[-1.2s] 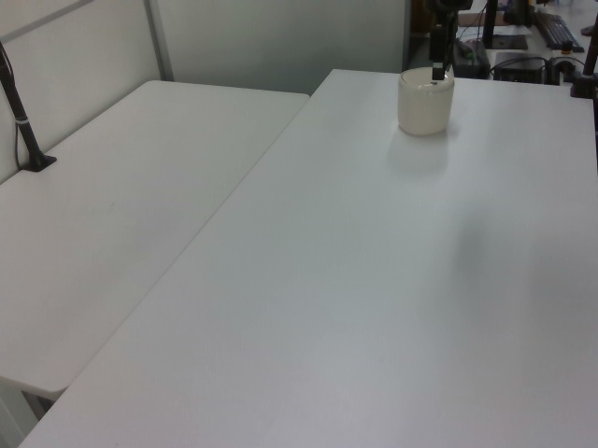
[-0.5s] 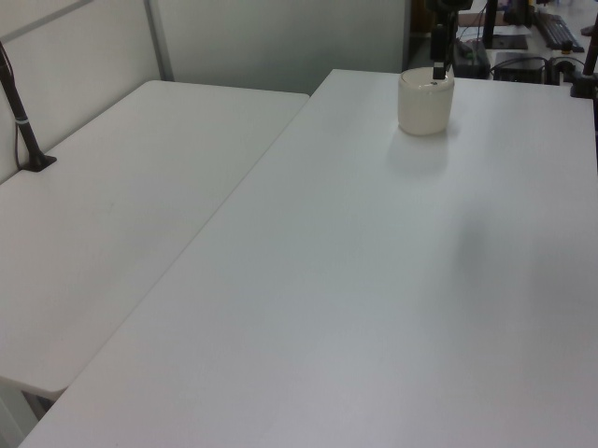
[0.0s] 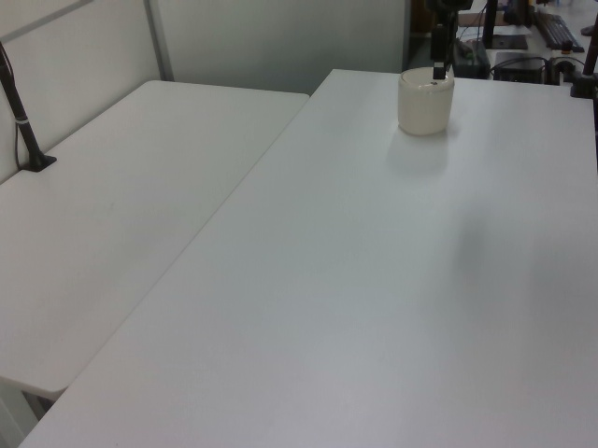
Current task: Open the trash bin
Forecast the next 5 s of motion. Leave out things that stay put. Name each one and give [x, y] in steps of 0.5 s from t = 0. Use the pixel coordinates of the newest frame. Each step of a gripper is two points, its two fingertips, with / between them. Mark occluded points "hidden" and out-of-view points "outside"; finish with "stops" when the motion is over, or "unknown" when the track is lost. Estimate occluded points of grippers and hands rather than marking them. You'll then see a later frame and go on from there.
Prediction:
gripper: [447, 60]/[439, 79] [447, 60]/[439, 79] [447, 59]/[440, 78] [447, 60]/[439, 78] [446, 60]/[439, 79] [443, 74]/[442, 78] [446, 69]/[446, 69] [442, 63]/[442, 63] [443, 58]/[443, 58] [441, 67]/[441, 67] [435, 81]/[434, 81]

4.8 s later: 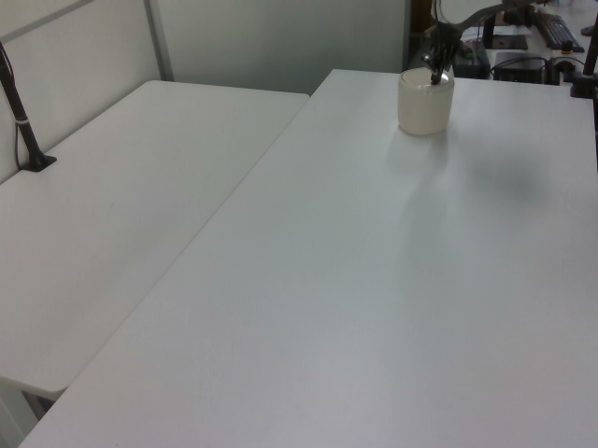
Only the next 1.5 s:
round cream trash bin lid: [426, 77] [424, 73] [420, 53] [420, 53]
gripper: [437, 80]/[436, 80] [433, 76]/[433, 76] [418, 67]/[418, 67] [418, 83]/[418, 84]

